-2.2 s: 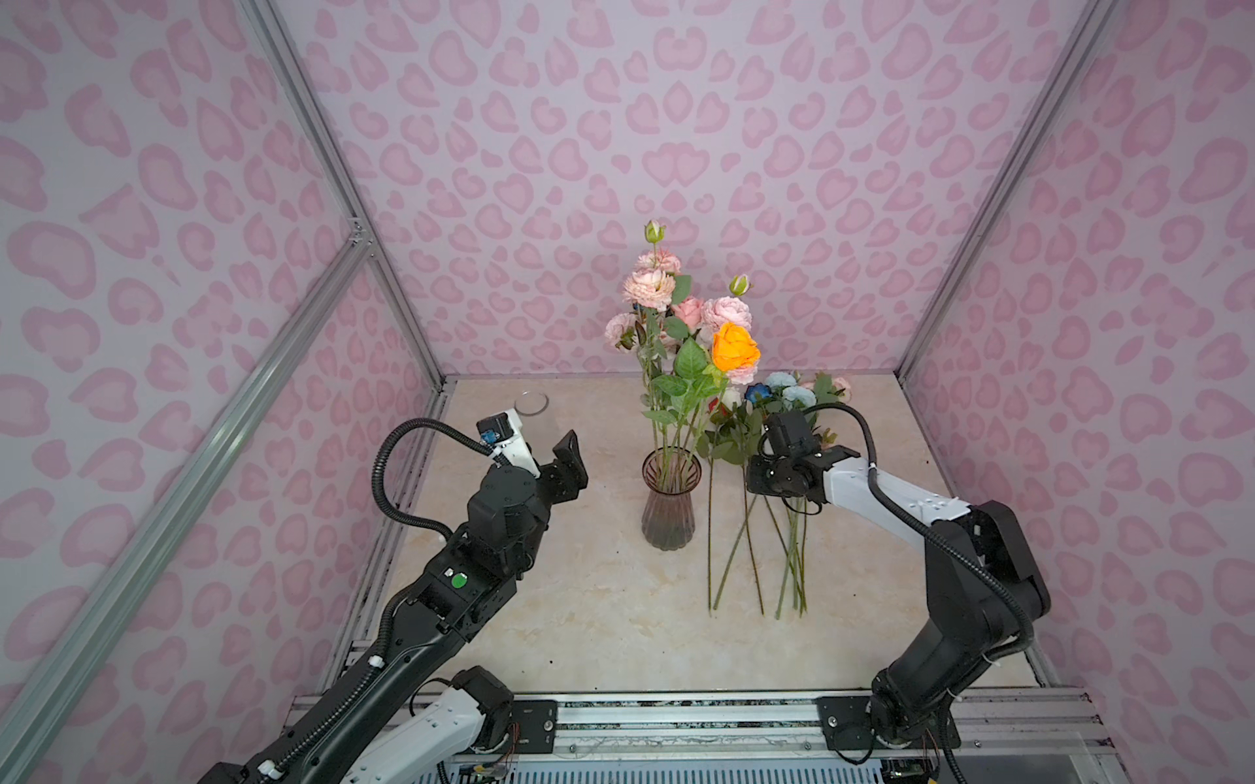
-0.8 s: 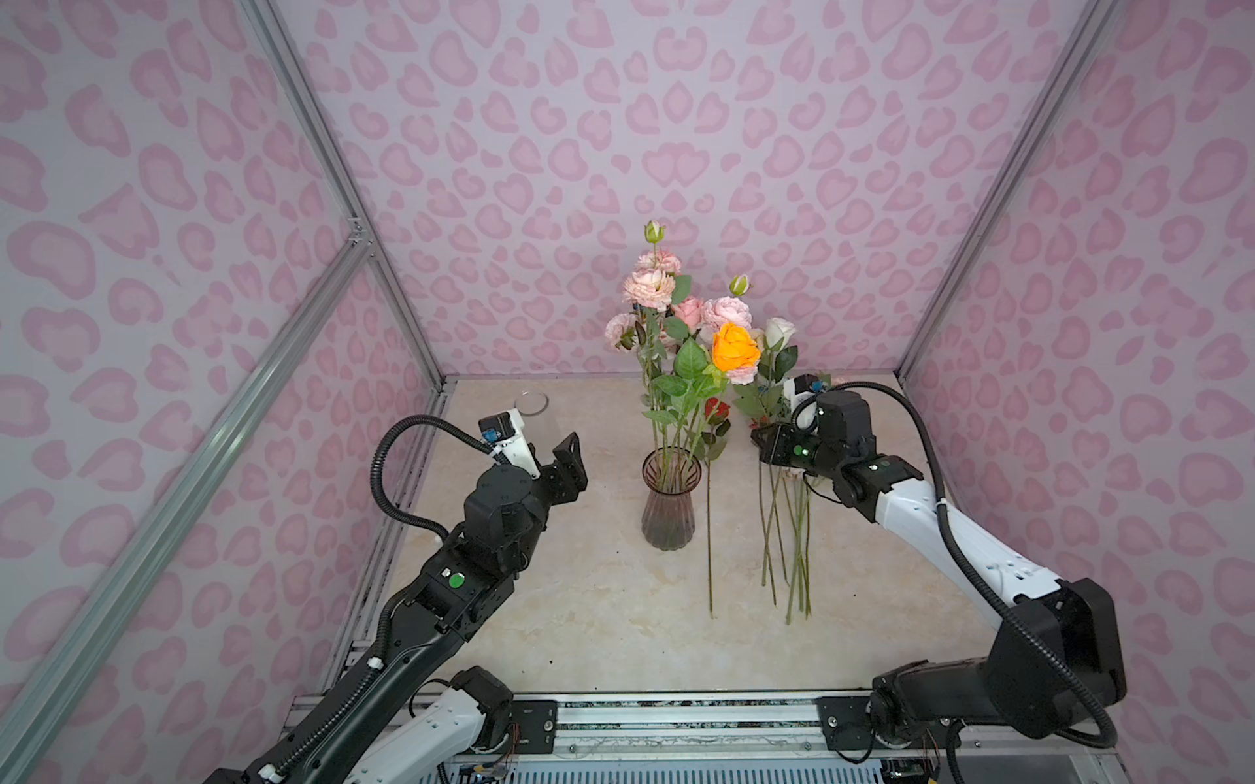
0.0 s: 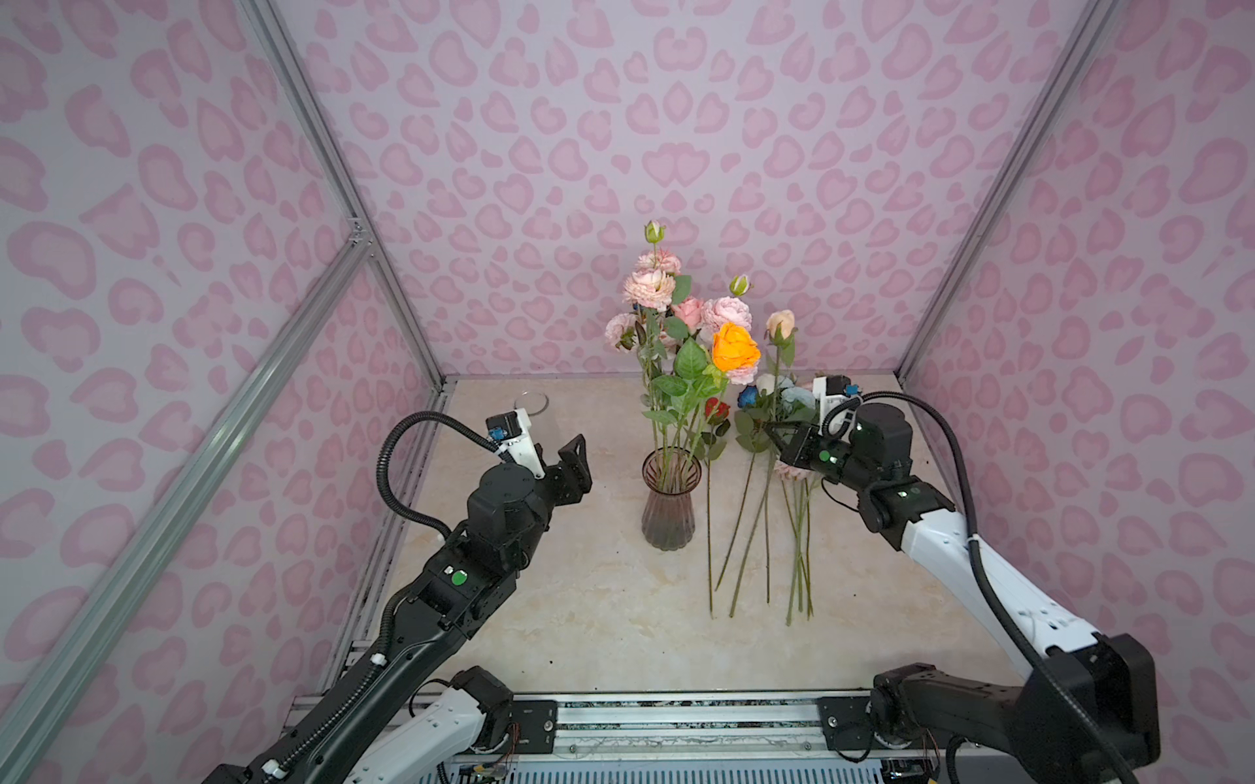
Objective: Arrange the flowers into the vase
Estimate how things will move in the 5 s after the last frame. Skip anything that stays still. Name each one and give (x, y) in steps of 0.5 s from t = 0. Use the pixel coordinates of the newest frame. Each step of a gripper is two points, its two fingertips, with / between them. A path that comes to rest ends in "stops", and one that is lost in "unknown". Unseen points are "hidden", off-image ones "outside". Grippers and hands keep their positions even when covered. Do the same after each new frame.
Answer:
peach rose: (775, 423) (839, 363) (797, 322) (762, 320) (737, 360) (716, 411) (716, 434) stops
robot's right gripper: (766, 426)/(767, 426) (792, 409)/(793, 409) (760, 350)/(761, 349) (729, 362)/(730, 361) (709, 406)/(712, 406) (693, 414)/(707, 410) (690, 427)/(732, 414) (727, 434)/(774, 420) (834, 436)/(865, 440) (740, 463)/(759, 468) (697, 470)/(715, 472)

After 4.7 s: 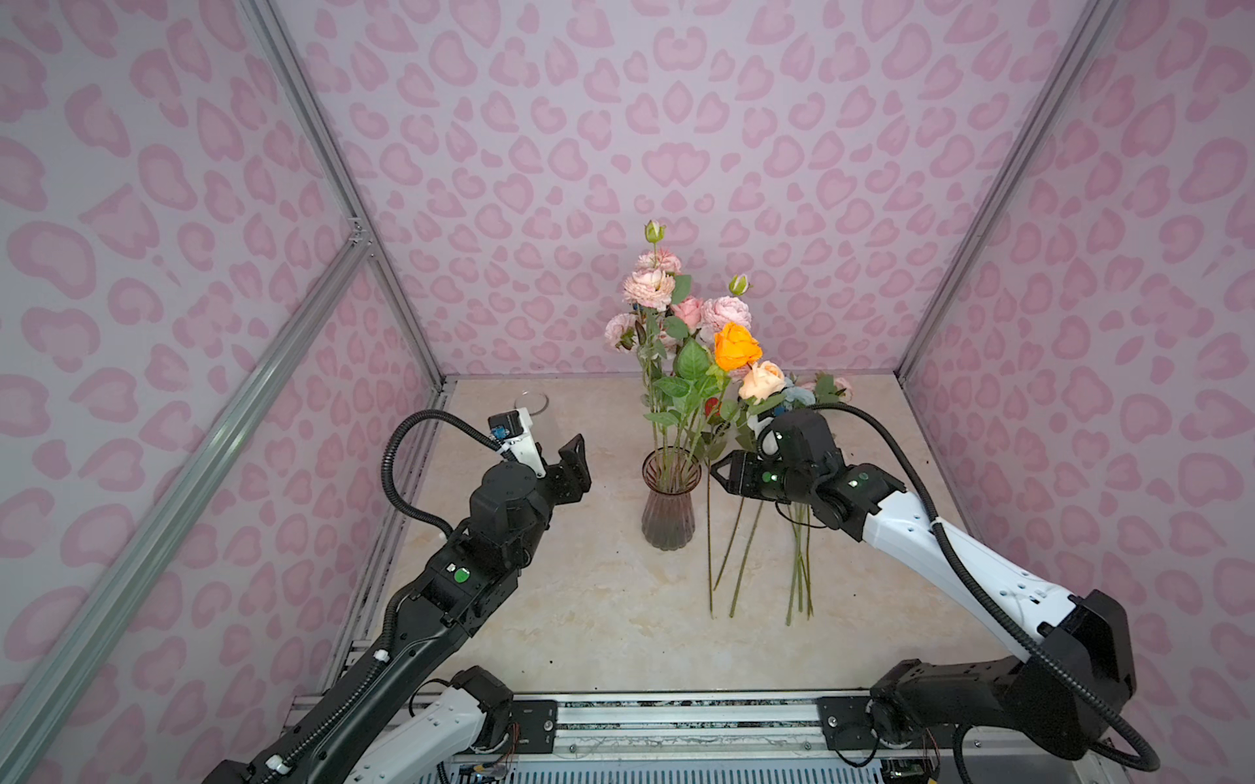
peach rose: (724, 435) (718, 434) (712, 434) (704, 429) (695, 398) (686, 367) (683, 351) (687, 341) (690, 341) (697, 344) (701, 345)
dark purple ribbed vase: (669, 500) (667, 501) (664, 503) (663, 504) (657, 473) (652, 443) (651, 425) (654, 416) stops
pink and orange bouquet: (680, 357) (683, 357) (686, 357) (686, 357) (677, 328) (668, 300) (669, 285) (677, 276) stops
robot's left gripper: (541, 445)/(580, 438) (543, 445)/(582, 438) (543, 445)/(583, 438) (543, 445)/(583, 438) (542, 445)/(581, 438) (541, 445)/(580, 438) (543, 446)/(583, 439) (542, 445)/(582, 438) (542, 445)/(582, 438) (542, 445)/(581, 439) (518, 432)/(558, 422)
robot's right gripper: (712, 469)/(732, 473) (700, 470)/(719, 473) (684, 472)/(703, 474) (678, 473)/(691, 474) (679, 467)/(683, 467) (667, 413)/(671, 414) (669, 387)/(672, 388) (671, 383)/(675, 385) (668, 381)/(680, 385) (684, 385)/(698, 389) (712, 419)/(725, 422)

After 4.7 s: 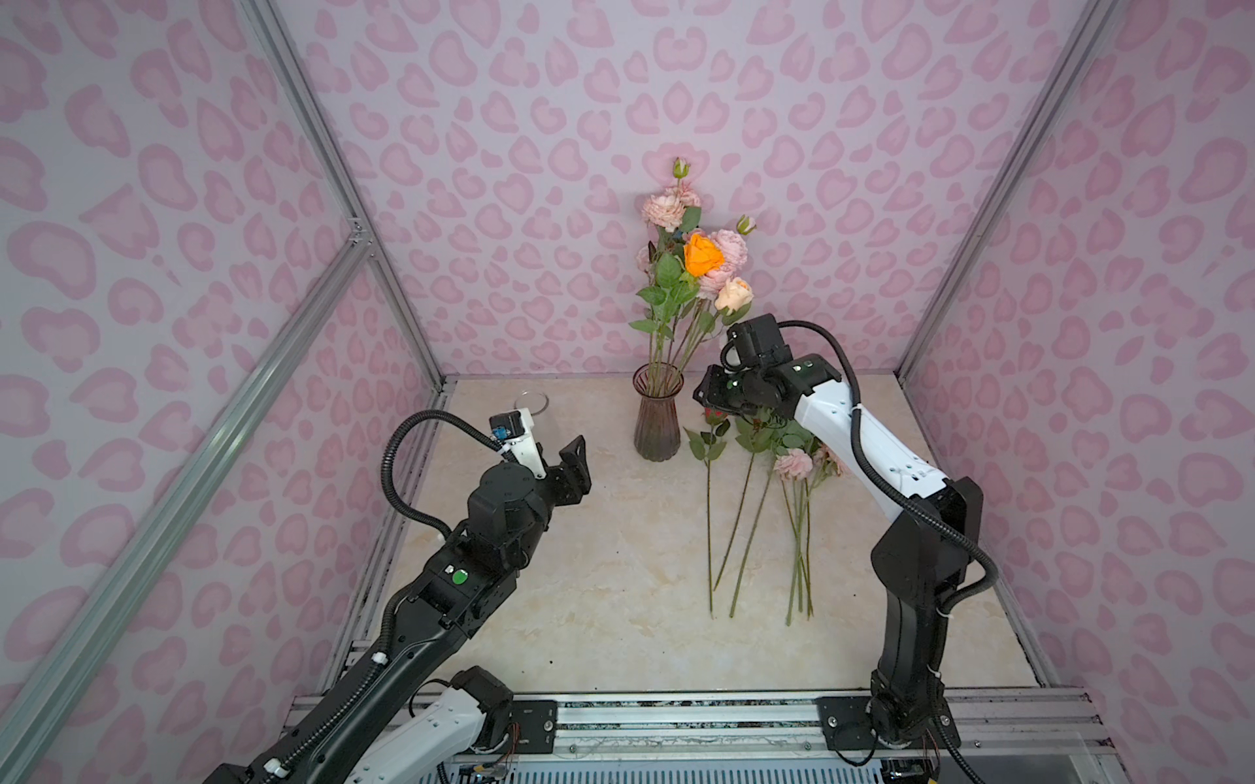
clear glass vase: (541, 435) (541, 435) (541, 435) (541, 435) (541, 435) (537, 431) (540, 434) (545, 438) (577, 457) (636, 493) (659, 514)
robot's left gripper: (542, 445)/(582, 439) (480, 403)/(516, 386) (482, 385)/(514, 375) (502, 397)/(527, 391) (511, 409)/(527, 405) (514, 410)/(522, 408) (513, 416)/(520, 415) (515, 421)/(521, 419) (545, 435)/(551, 435) (622, 467)/(628, 470) (650, 486)/(656, 490)
robot's right gripper: (694, 394)/(708, 398) (725, 433)/(740, 435) (750, 480)/(769, 480) (756, 488)/(776, 487) (753, 487)/(773, 486) (753, 488)/(773, 486) (755, 484)/(775, 483) (758, 485)/(779, 484) (758, 486)/(778, 485) (765, 488)/(786, 487) (772, 496)/(793, 495)

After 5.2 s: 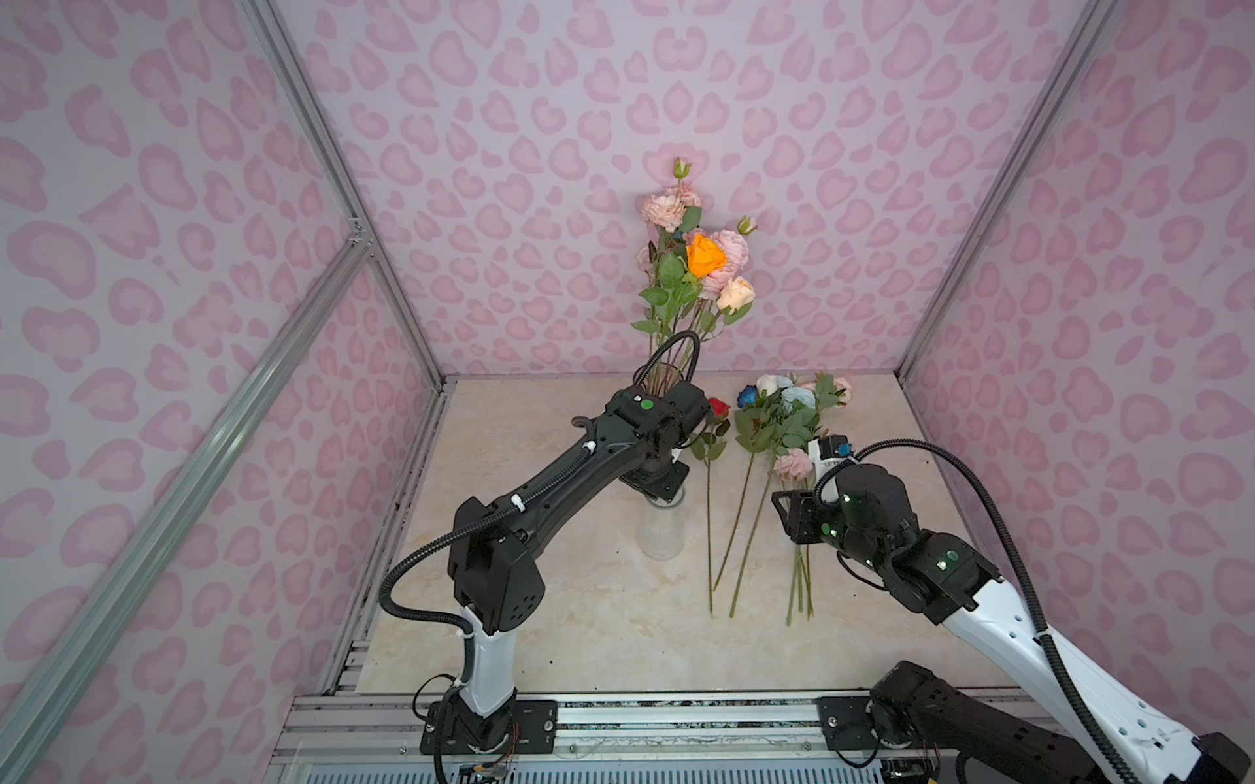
white rose: (749, 465) (749, 465) (749, 465) (749, 465) (747, 464) (763, 429) (818, 423) (746, 332) (683, 323) (655, 384) (643, 404)
robot's left gripper: (650, 489)/(656, 492) (641, 480)/(658, 490) (632, 417)/(658, 431) (537, 400)/(589, 399) (538, 410)/(586, 404) (557, 411)/(602, 410) (643, 434)/(676, 452) (551, 417)/(593, 413) (530, 419)/(574, 411) stops
robot's right gripper: (773, 496)/(794, 495) (774, 493)/(797, 492) (787, 481)/(809, 482) (757, 463)/(776, 467) (744, 464)/(746, 465) (761, 430)/(762, 430) (802, 443)/(803, 443) (737, 354)/(738, 354) (672, 339)/(674, 339) (653, 410)/(656, 409) (652, 425)/(664, 420)

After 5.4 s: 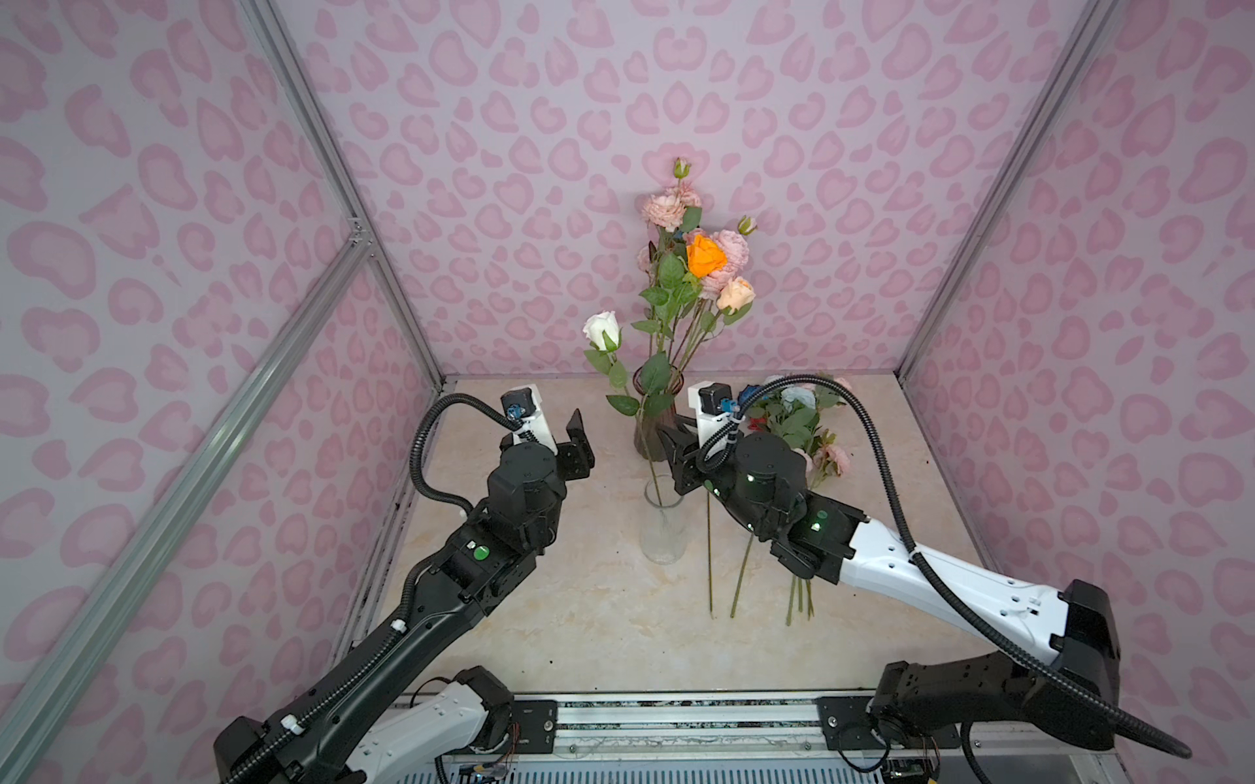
light blue flower spray: (773, 466) (773, 466) (773, 466) (771, 461) (781, 420) (784, 375) (777, 340) (770, 305) (777, 315) (775, 298) (765, 235)
robot's left gripper: (536, 419)/(578, 412) (599, 422)/(631, 428) (704, 475)/(726, 498) (713, 487)/(735, 513) (710, 487)/(734, 513) (713, 488)/(738, 514) (725, 503)/(745, 531) (723, 503)/(725, 505) (721, 500)/(723, 502) (707, 482)/(730, 507) (580, 430)/(630, 438)
robot's right gripper: (657, 426)/(673, 419) (773, 429)/(790, 430) (759, 482)/(779, 488) (760, 493)/(761, 494) (759, 457)/(760, 458) (791, 438)/(792, 438) (754, 442)/(754, 442) (724, 437)/(731, 433) (725, 406)/(746, 397) (732, 397)/(733, 397) (728, 350)/(730, 349)

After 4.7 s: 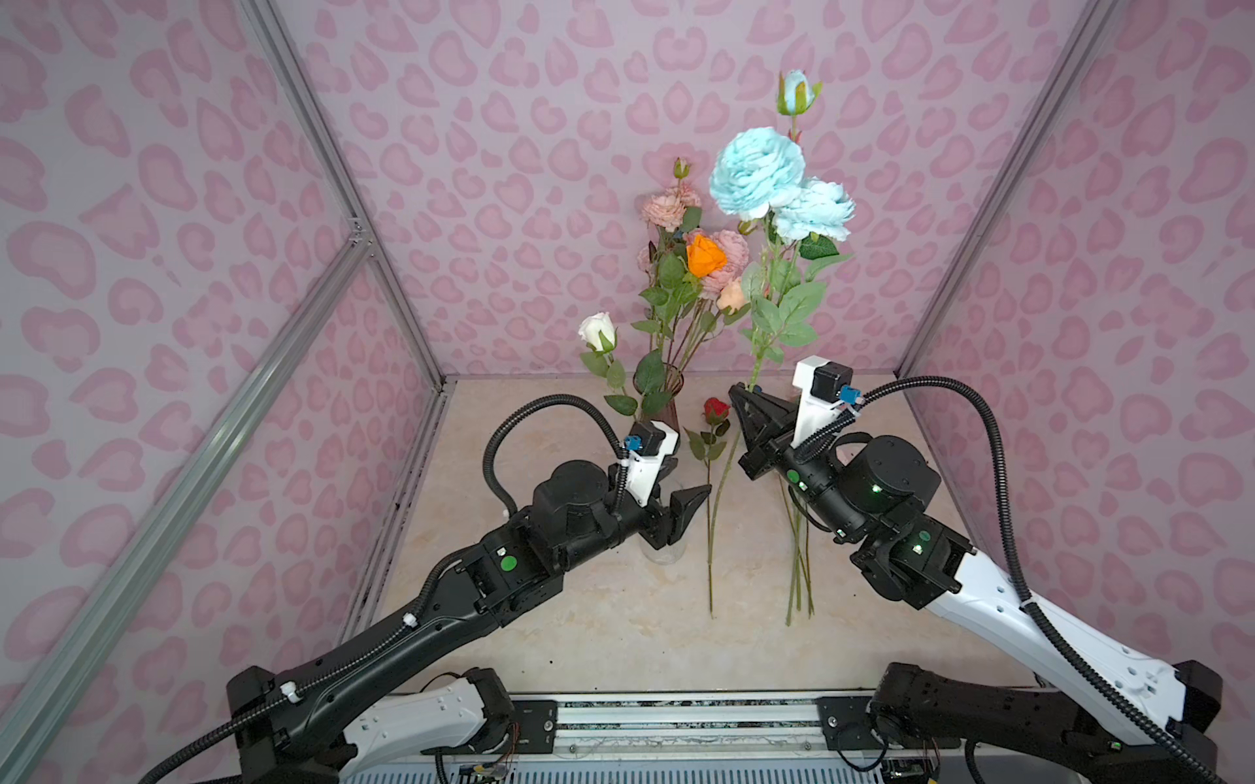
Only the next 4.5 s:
light blue flower spray: (771, 280) (753, 225) (708, 265) (684, 340) (675, 365) (667, 357) stops
robot's left gripper: (678, 463)/(709, 488) (531, 425)/(585, 420) (521, 426)/(573, 416) (529, 426)/(580, 418) (534, 427)/(585, 419) (536, 427)/(586, 419) (537, 427)/(587, 419) (536, 424)/(584, 419) (493, 423)/(542, 415) (535, 530)/(569, 521)
robot's right gripper: (733, 388)/(735, 388) (716, 327)/(717, 326) (682, 357)/(684, 357) (670, 415)/(673, 414) (662, 432)/(668, 430) (667, 435)/(681, 430) (681, 435)/(696, 430) (719, 432)/(737, 426) (790, 424)/(807, 426) (750, 467)/(765, 469)

